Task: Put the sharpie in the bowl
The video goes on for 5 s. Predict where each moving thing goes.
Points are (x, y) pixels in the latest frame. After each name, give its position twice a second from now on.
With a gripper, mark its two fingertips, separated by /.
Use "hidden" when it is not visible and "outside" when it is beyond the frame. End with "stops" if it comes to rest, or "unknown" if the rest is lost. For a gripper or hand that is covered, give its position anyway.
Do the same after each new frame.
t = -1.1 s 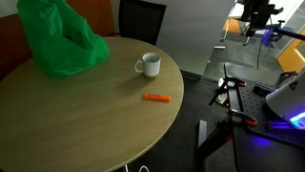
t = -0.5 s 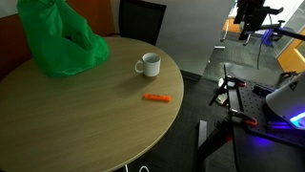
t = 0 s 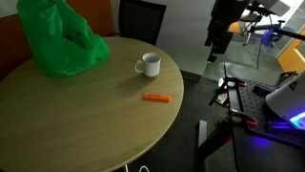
orange marker: (158, 97) (158, 97) (158, 97) (158, 99) (158, 99) (154, 91) (155, 87) (155, 85) (145, 78) (139, 64) (138, 54)
gripper: (207, 46)/(210, 60) (176, 70)/(176, 85) (160, 86)/(158, 102) (154, 93)/(152, 101) (153, 97)/(152, 100) (147, 89)/(148, 92) (150, 87)/(152, 89) (151, 87)/(153, 89) (138, 79)/(141, 81) (133, 64)/(135, 65) (133, 53)/(135, 54)

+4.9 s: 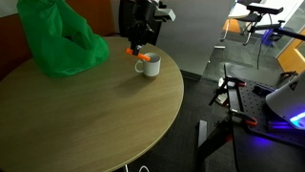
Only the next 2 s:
orange marker: (138, 54) (140, 53) (143, 54) (148, 60) (150, 63)
gripper: (133, 54)/(135, 55) (135, 52)/(138, 53) (139, 54)/(141, 55) (142, 54)/(147, 57) (142, 45)/(153, 50)

